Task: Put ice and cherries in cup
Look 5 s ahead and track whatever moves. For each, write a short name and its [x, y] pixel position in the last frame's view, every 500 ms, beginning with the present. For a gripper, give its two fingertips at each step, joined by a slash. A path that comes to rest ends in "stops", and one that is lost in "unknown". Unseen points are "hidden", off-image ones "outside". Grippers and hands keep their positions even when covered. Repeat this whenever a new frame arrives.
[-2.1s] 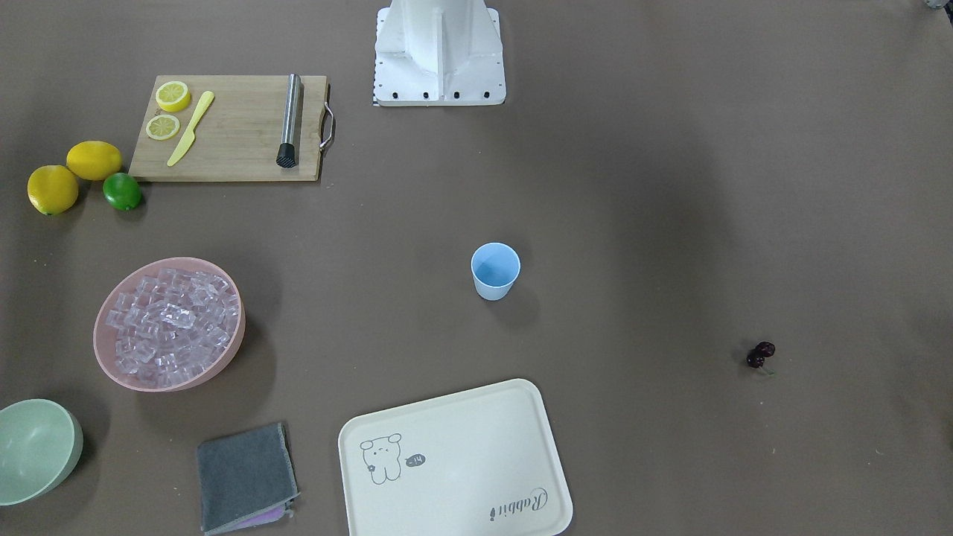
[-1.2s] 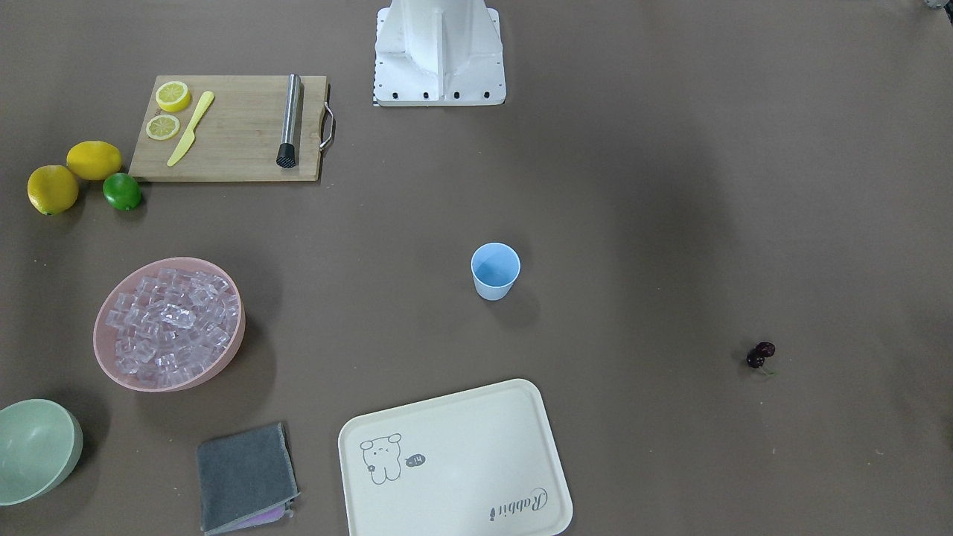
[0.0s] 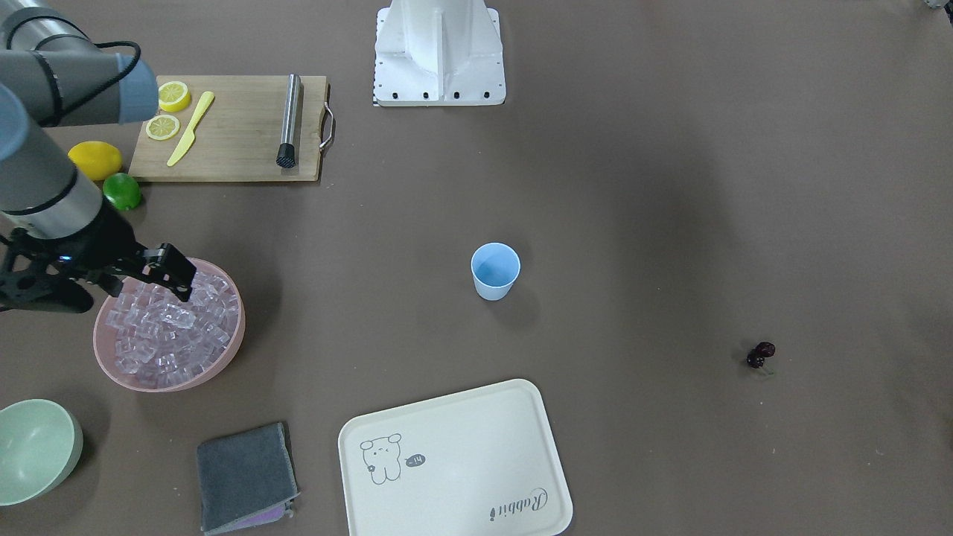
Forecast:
clear ice cube: [177, 316] [177, 316] [177, 316] [177, 316] [177, 316] [177, 316] [177, 316] [180, 313] [184, 307] [188, 300] [282, 276]
robot's right gripper: [186, 297]/[122, 293] [197, 302]/[137, 293] [200, 307]/[141, 297] [203, 327]/[145, 318] [209, 328]/[152, 319] [212, 326]/[155, 317] [209, 325]/[159, 318] [201, 325]/[170, 321] [193, 325]/[166, 321] [206, 305]/[177, 302] [326, 273]/[295, 273]

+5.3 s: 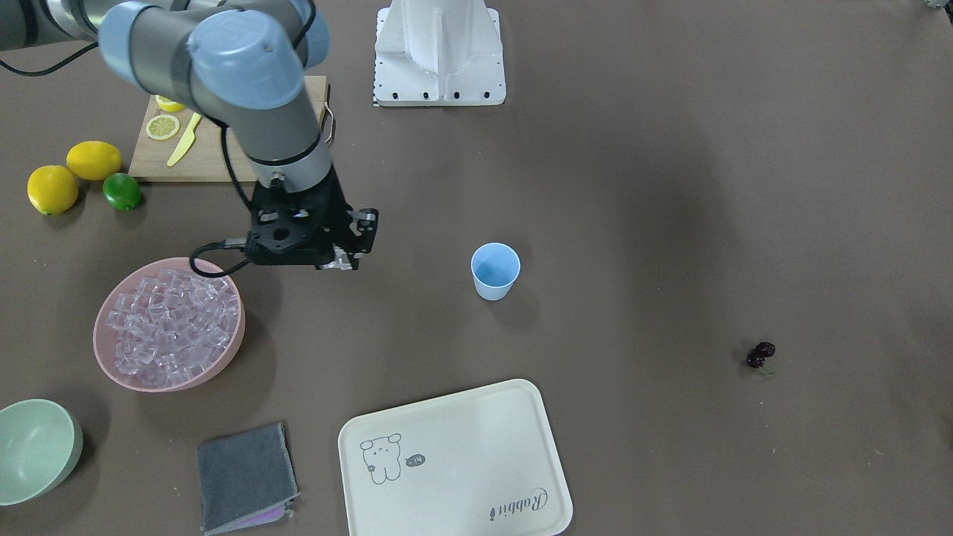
clear ice cube: [338, 262] [401, 260] [463, 258] [495, 260] [497, 263] [493, 275] stops
robot's right gripper: [395, 264]/[364, 265] [477, 265]/[448, 267] [502, 259]/[474, 263] [510, 258]/[483, 262] [511, 258]/[484, 262] [522, 256]/[464, 265] [386, 296]/[322, 312] [238, 329]/[173, 357] [212, 350]/[149, 379] [207, 352]/[145, 380] [214, 351]/[153, 378]

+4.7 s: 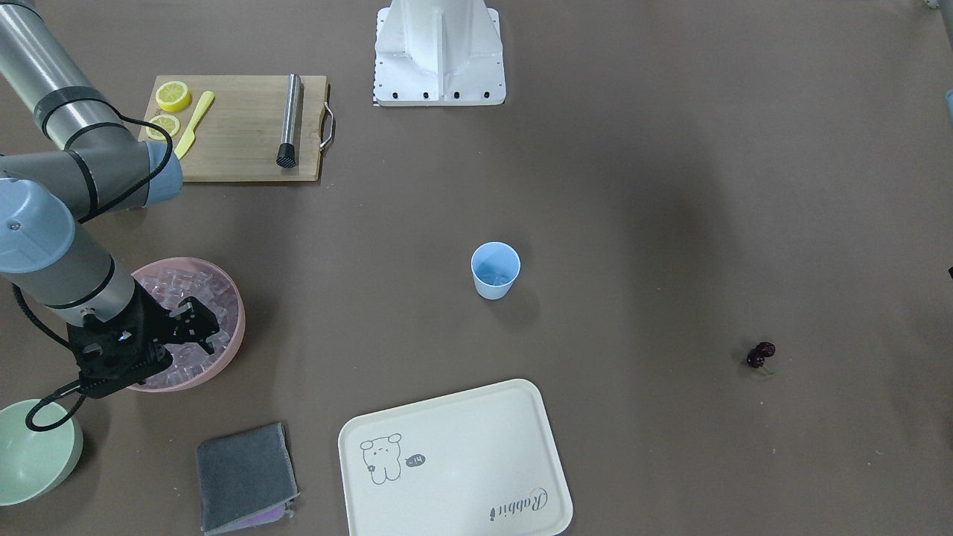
clear ice cube: [185, 368] [185, 369] [185, 370] [187, 367] [208, 354] [353, 300] [441, 267] [465, 260] [488, 252] [497, 256] [490, 271]
robot's left gripper: outside outside/[952, 280] outside/[949, 282] outside/[948, 282] outside/[948, 282] outside/[948, 283] outside/[933, 288] outside/[927, 288] stops
robot's right gripper: [210, 351]/[148, 379] [214, 353]/[157, 378] [208, 358]/[168, 376] [196, 366]/[178, 374] [207, 347]/[189, 356] [340, 291]/[321, 297] [490, 251]/[472, 255] [509, 247]/[492, 250] [508, 245]/[491, 248] [511, 242]/[494, 245] [521, 248]/[475, 256]

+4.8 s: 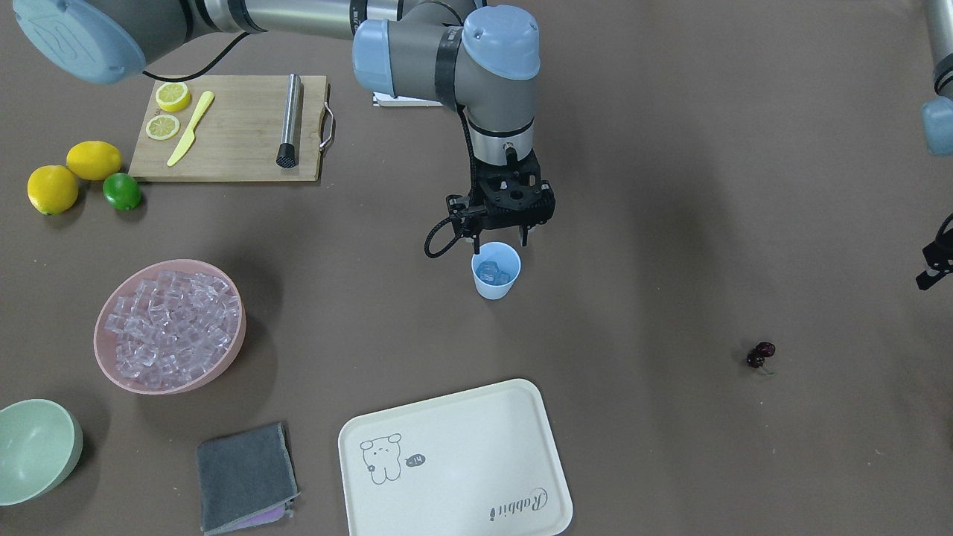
pair of dark red cherries: [761, 354] [761, 354] [761, 354] [761, 354] [761, 354] [761, 354] [758, 356] [752, 359] [746, 362] [706, 348] [616, 309]
robot's left gripper: outside/[924, 287] [947, 315]/[884, 296] [861, 343]/[800, 326] [832, 352]/[773, 335] [820, 358]/[761, 342] [813, 358]/[756, 342] [799, 356]/[745, 342] [777, 356]/[748, 348] [765, 355]/[752, 352] [728, 352]/[716, 349] [612, 297]/[601, 295]
robot's right gripper: [521, 244]/[479, 251] [499, 256]/[439, 267] [287, 261]/[221, 283] [66, 233]/outside outside outside stops

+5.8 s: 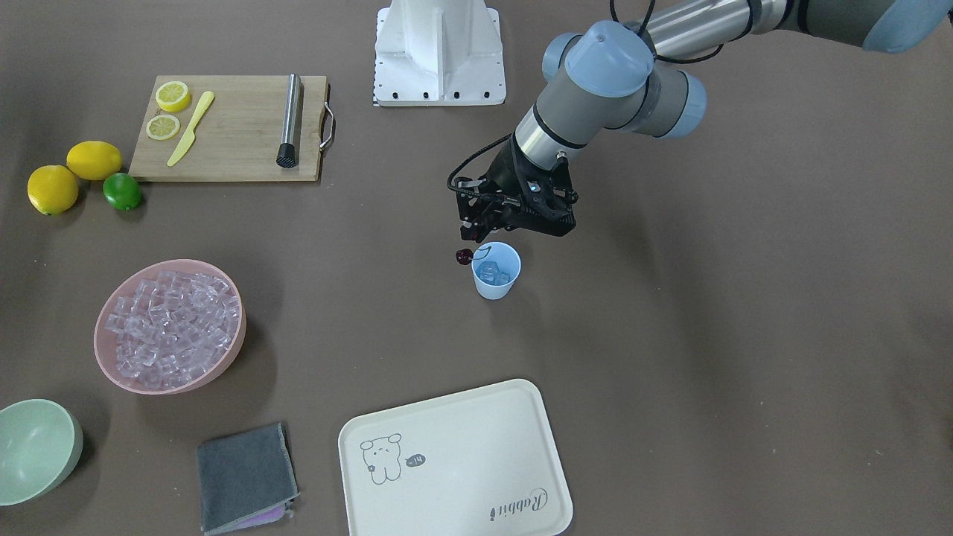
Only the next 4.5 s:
pair of dark red cherries: [469, 247] [478, 249] [488, 251] [491, 261] [493, 271] stops
robot's left gripper: [478, 236]/[467, 233] [492, 238]/[482, 236] [499, 241]/[488, 238] [525, 244]/[478, 235] [665, 286]/[614, 276] [905, 296]/[852, 283] outside outside outside outside

